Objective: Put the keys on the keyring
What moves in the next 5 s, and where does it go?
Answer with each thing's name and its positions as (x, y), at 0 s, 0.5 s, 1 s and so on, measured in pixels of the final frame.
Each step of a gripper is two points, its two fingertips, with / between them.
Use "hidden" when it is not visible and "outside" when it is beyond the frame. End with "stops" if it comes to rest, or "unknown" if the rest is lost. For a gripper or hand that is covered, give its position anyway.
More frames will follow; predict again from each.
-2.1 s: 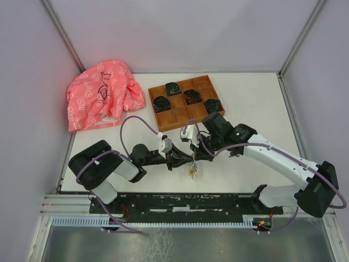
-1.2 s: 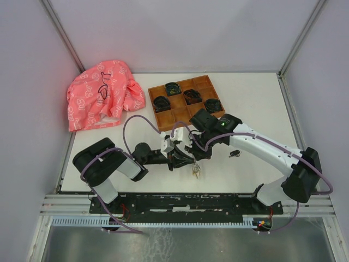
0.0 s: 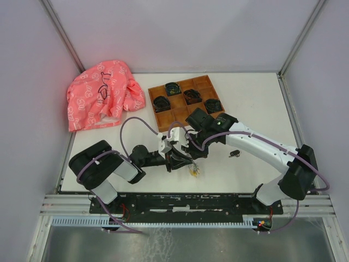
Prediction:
keyring bunch with yellow tag: (194, 166) (194, 166) (193, 166) (193, 166) (192, 166) (191, 164) (189, 163) (185, 159) (185, 160) (186, 162) (187, 163)
robot's left gripper: (192, 159)/(192, 161) (191, 158)/(191, 160) (192, 158)/(192, 160) (193, 157)/(193, 158) (194, 158)/(194, 158) (192, 157)/(192, 157) (189, 154)/(189, 154) (186, 152)/(186, 152) (186, 152)/(186, 152) stops
robot's right gripper: (193, 158)/(193, 158) (194, 159)/(194, 159) (195, 159)/(195, 159) (194, 159)/(194, 159) (194, 158)/(194, 158) (195, 155)/(195, 152) (194, 154)/(196, 150) (190, 153)/(191, 149) (188, 156)/(189, 152) (188, 157)/(189, 154) (188, 156)/(188, 155)

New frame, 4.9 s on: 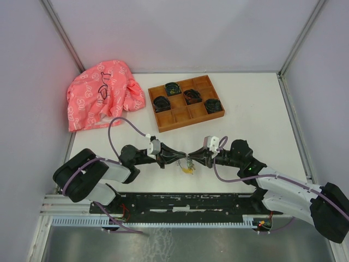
keyring bunch with yellow tag: (186, 164) (188, 163) (188, 164) (188, 164) (189, 164) (189, 164) (187, 163) (181, 159) (175, 155) (173, 153) (172, 153)
robot's left gripper: (186, 155)/(186, 155) (187, 156)/(187, 157) (187, 153)/(188, 155) (186, 156)/(187, 159) (188, 157)/(188, 158) (189, 156)/(189, 157) (187, 155)/(187, 155) (180, 152)/(180, 152) (175, 151)/(175, 151) stops
robot's right gripper: (188, 156)/(188, 155) (188, 156)/(188, 156) (190, 158)/(190, 158) (190, 158)/(190, 158) (190, 157)/(190, 157) (190, 157)/(190, 157) (191, 157)/(191, 155) (200, 145)/(209, 138) (224, 145)/(237, 144) (239, 147)/(246, 150) (240, 151)/(242, 152)

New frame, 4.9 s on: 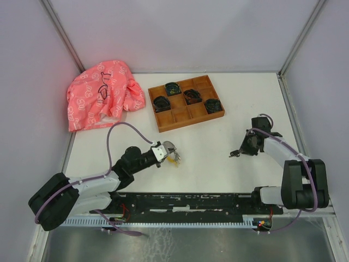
keyring bunch with yellow tag: (172, 153) (171, 154) (171, 154) (172, 154) (172, 154) (171, 154) (170, 154) (168, 154) (168, 154) (169, 156) (173, 160)
key with black tag: (234, 154) (231, 154) (217, 156) (202, 159) (197, 159) stops
robot's left gripper: (174, 149)/(174, 149) (174, 150)/(174, 150) (174, 148)/(174, 148) (172, 148)/(172, 148) (172, 148)/(172, 148) (172, 148)/(172, 148) (171, 148)/(171, 148) (171, 149)/(171, 149) (171, 149)/(171, 149) (172, 149)/(172, 149) (176, 156)/(176, 156)
robot's right gripper: (240, 151)/(242, 152) (236, 152)/(236, 152) (214, 148)/(214, 148) (200, 154)/(200, 154) (196, 152)/(197, 152) (193, 149)/(197, 147) (197, 154)/(199, 152) (197, 153)/(198, 152) (198, 154)/(198, 154) (200, 151)/(200, 151) (198, 154)/(198, 154)

